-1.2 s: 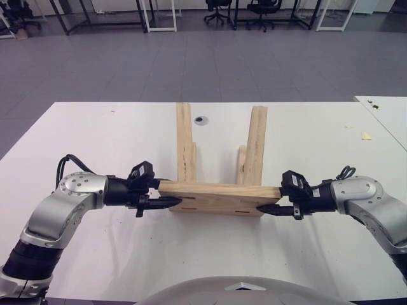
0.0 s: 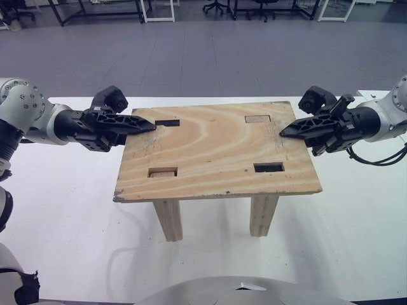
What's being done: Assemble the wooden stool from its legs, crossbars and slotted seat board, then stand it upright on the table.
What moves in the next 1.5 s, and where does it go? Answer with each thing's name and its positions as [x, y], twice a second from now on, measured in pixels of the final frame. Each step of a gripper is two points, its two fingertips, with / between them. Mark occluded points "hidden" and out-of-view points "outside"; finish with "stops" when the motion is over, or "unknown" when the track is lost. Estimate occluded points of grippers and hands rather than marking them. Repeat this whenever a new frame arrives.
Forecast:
wooden stool: [216, 163] [216, 186] stops
left gripper: [156, 127]/[155, 138] [158, 136]/[155, 149] [117, 139]/[91, 139] [98, 133]/[69, 135]
right gripper: [279, 133]/[282, 144] [281, 153]/[282, 167] [292, 132]/[314, 132] [279, 132]/[303, 135]

